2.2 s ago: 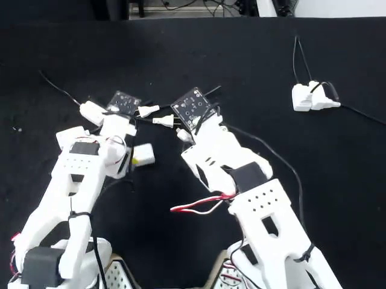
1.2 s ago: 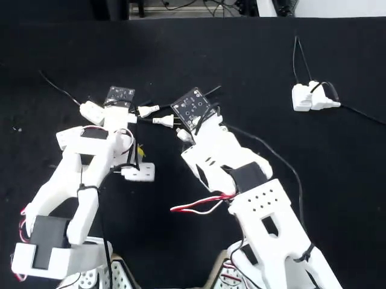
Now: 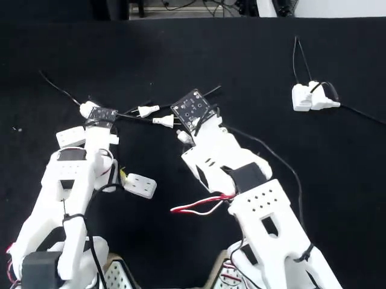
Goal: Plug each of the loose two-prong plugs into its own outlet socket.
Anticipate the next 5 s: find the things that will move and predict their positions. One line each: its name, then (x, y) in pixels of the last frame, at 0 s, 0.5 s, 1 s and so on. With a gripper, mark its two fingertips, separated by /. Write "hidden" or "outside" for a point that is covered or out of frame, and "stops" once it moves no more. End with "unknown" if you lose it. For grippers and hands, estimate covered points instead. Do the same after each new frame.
white outlet socket with black cord: (140, 185) (145, 183) (145, 183) (145, 184) (155, 193) (157, 193) (158, 193) (159, 189) (161, 185) stops
white two-prong plug with black cord: (186, 138) (186, 138) (186, 138) (186, 138) (185, 136) (185, 136) (186, 138) (191, 145) (196, 152) hidden hidden
left gripper: (123, 173)/(112, 174) (140, 183)/(125, 182) (121, 155)/(104, 156) (127, 162)/(111, 164) (142, 178)/(127, 178) (141, 185)/(126, 185) (139, 187)/(123, 186) (129, 175)/(112, 176) (119, 164)/(100, 166) (113, 160)/(93, 163) (112, 161)/(91, 166)
right gripper: (183, 143)/(191, 135) (183, 143)/(191, 135) (183, 143)/(191, 135) (183, 143)/(191, 135) (183, 141)/(191, 133) (183, 141)/(191, 133) (184, 143)/(192, 135) (189, 150)/(197, 142) (194, 158)/(202, 149) (188, 164)/(195, 156) (176, 168)/(183, 161)

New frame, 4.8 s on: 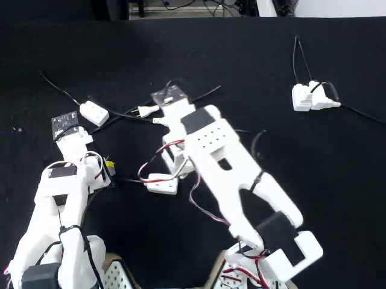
white two-prong plug with black cord: hidden hidden hidden hidden hidden hidden hidden (145, 159) (146, 159) (148, 164) (153, 188)
left gripper: (112, 161)/(91, 166) (112, 161)/(91, 166) (112, 161)/(91, 166) (112, 161)/(91, 166) (111, 158)/(90, 162) (110, 154)/(89, 159) (113, 149)/(91, 154) (130, 138)/(103, 141) (137, 133)/(109, 136) (136, 133)/(107, 135) (124, 135)/(95, 138)
right gripper: (179, 167)/(187, 160) (170, 170)/(178, 162) (182, 170)/(189, 162) (193, 170)/(201, 163) (187, 162)/(195, 154) (181, 153)/(188, 145) (172, 148)/(179, 140) (152, 161)/(159, 152) (144, 165)/(152, 156) (146, 170)/(153, 161) (153, 194)/(158, 184)

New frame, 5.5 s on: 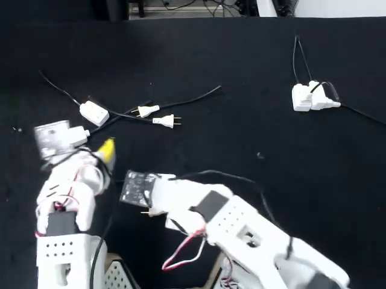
white two-prong plug with black cord: (158, 211) (158, 213) (159, 215) hidden hidden hidden (146, 175) (145, 168) (147, 162) (150, 160) (152, 160)
left gripper: (113, 138)/(84, 141) (95, 138)/(68, 146) (81, 138)/(55, 150) (84, 138)/(58, 149) (114, 139)/(87, 146) (134, 146)/(109, 144) (136, 155)/(115, 145) (136, 151)/(112, 142) (140, 147)/(113, 142) (135, 145)/(107, 143) (127, 144)/(99, 144)
right gripper: (160, 217)/(162, 207) (160, 219)/(162, 208) (160, 221)/(162, 210) (163, 204)/(167, 194) (156, 186)/(161, 176) (148, 181)/(154, 171) (145, 179)/(151, 170) (142, 174)/(149, 164) (144, 166)/(151, 157) (146, 165)/(154, 156) (149, 165)/(156, 155)

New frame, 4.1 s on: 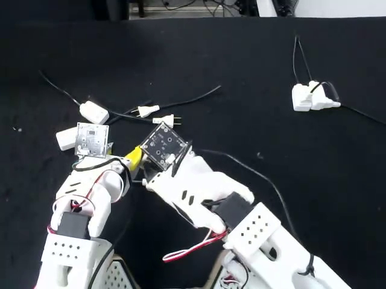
white two-prong plug with black cord: (148, 161) (150, 160) (153, 160) (156, 159) (158, 160) (158, 160) (168, 152) (164, 155) (161, 153) (156, 148) hidden
left gripper: (141, 146)/(113, 143) (133, 145)/(105, 143) (126, 144)/(98, 144) (118, 143)/(90, 144) (118, 143)/(90, 144) (118, 143)/(90, 144) (118, 143)/(90, 144) (118, 143)/(90, 144) (118, 143)/(90, 144) (118, 143)/(90, 144) (122, 136)/(94, 138)
right gripper: (144, 165)/(152, 156) (147, 165)/(154, 156) (150, 165)/(157, 155) (153, 164)/(159, 155) (156, 166)/(162, 155) (157, 165)/(161, 154) (166, 158)/(169, 147) (163, 160)/(166, 150) (160, 159)/(164, 148) (155, 154)/(161, 144) (150, 163)/(157, 153)

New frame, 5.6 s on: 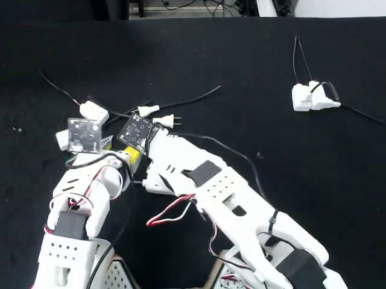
left gripper: (138, 143)/(113, 135) (134, 145)/(109, 138) (130, 147)/(105, 140) (125, 148)/(100, 141) (130, 151)/(105, 140) (128, 157)/(106, 141) (125, 156)/(104, 140) (124, 148)/(99, 140) (126, 138)/(97, 138) (124, 136)/(95, 137) (122, 135)/(93, 137)
right gripper: (150, 167)/(157, 157) (148, 167)/(154, 157) (145, 168)/(152, 159) (144, 174)/(150, 164) (143, 173)/(149, 163) (133, 178)/(139, 169) (131, 177)/(138, 167) (132, 175)/(139, 165) (132, 172)/(139, 162) stops

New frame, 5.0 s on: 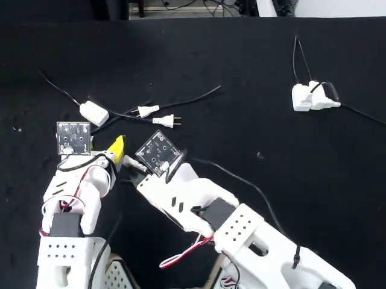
white two-prong plug with black cord: (134, 164) (134, 164) (134, 164) (134, 164) (135, 164) (138, 172) (144, 176) (150, 178) (150, 181) (149, 181) (147, 180)
left gripper: (122, 135)/(93, 137) (124, 137)/(95, 137) (124, 137)/(95, 138) (124, 138)/(95, 138) (125, 138)/(97, 138) (131, 148)/(105, 146) (124, 146)/(98, 145) (115, 142)/(88, 143) stops
right gripper: (131, 170)/(139, 161) (131, 170)/(139, 161) (131, 170)/(139, 161) (131, 170)/(139, 161) (132, 171)/(140, 161) (132, 176)/(141, 166) (140, 180)/(149, 171) (147, 184)/(156, 175) (145, 187)/(154, 178) stops

